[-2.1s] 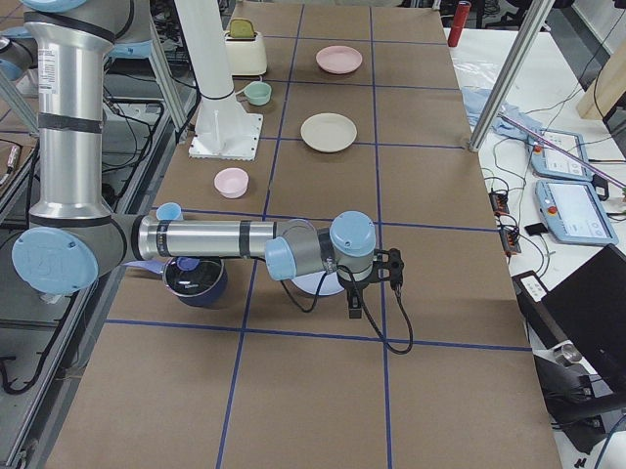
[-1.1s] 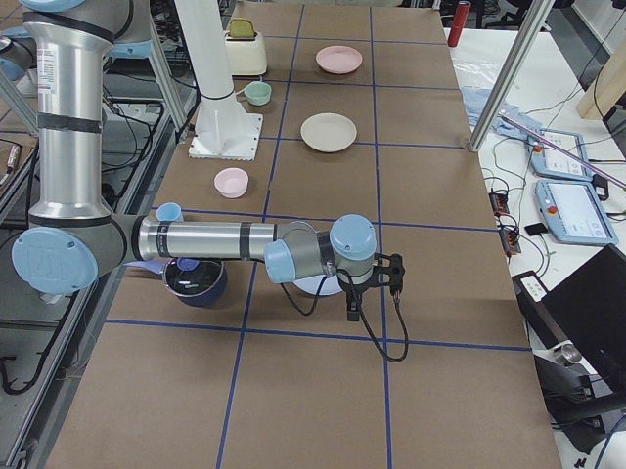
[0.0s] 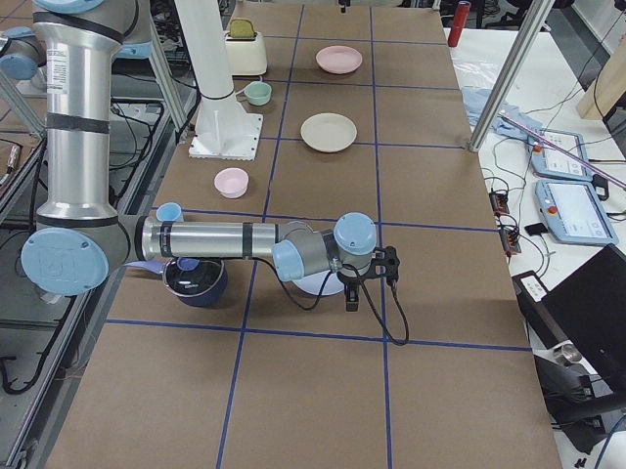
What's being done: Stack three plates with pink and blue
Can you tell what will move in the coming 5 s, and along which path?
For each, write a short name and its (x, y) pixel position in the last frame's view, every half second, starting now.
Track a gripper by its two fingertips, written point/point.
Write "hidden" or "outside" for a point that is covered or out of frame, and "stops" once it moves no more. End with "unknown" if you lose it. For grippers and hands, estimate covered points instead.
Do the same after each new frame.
pink plate: (338, 60) (338, 60) (338, 60) (338, 60) (338, 60) (342, 62) (346, 64) (341, 81) (328, 109) (327, 117) (328, 123)
robot's left gripper: (347, 11)/(342, 17) (346, 32)/(343, 37) (343, 45)/(339, 50) (341, 50)/(337, 54) (339, 53)/(338, 56) (339, 55)/(339, 55) (347, 56)/(347, 56) (336, 78)/(336, 78) (327, 102)/(327, 102) (326, 109)/(326, 109) (330, 107)/(330, 110)

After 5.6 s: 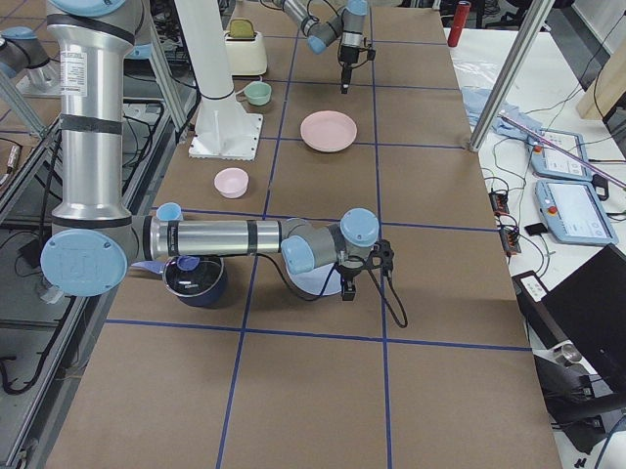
blue plate: (320, 264) (320, 264) (320, 263) (322, 260) (324, 257) (330, 222) (337, 179) (340, 147) (336, 141) (333, 134) (330, 129)
robot's left gripper: (345, 91)/(346, 94) (346, 89)/(348, 92) (346, 89)/(347, 91) (346, 88)/(348, 90) (345, 85)/(346, 87) (344, 84)/(345, 85) (350, 78)/(352, 79) (356, 72)/(358, 73) stops
robot's right gripper: (338, 266)/(341, 294) (332, 278)/(337, 305) (332, 286)/(336, 308) (332, 286)/(336, 301) (335, 289)/(335, 291) (339, 257)/(339, 258) (346, 207)/(346, 208) (335, 158)/(335, 159) (323, 142)/(323, 143) (324, 141)/(324, 142) (327, 138)/(326, 146)

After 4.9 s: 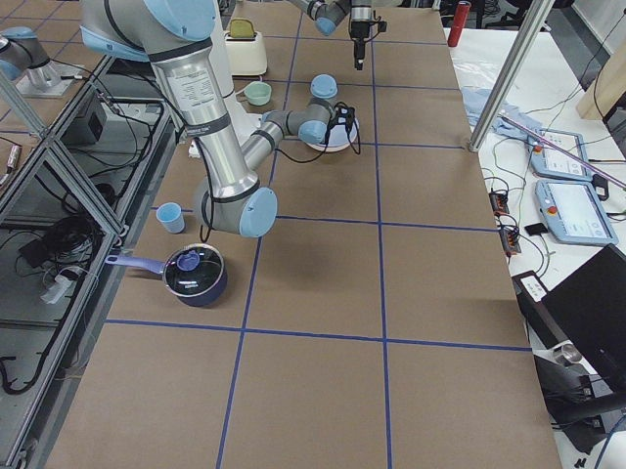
robot's left gripper: (356, 72)/(359, 74) (356, 71)/(358, 73) (360, 52)/(357, 55) (368, 25)/(361, 31) (373, 3)/(365, 11) outside/(365, 7) outside/(362, 7) outside/(360, 7) stops
robot's right gripper: (326, 140)/(326, 143) (334, 136)/(330, 155) (348, 172)/(346, 194) (358, 219)/(358, 244) (356, 252)/(358, 282) (346, 267)/(347, 299) (343, 271)/(344, 303) (344, 274)/(345, 306) stops

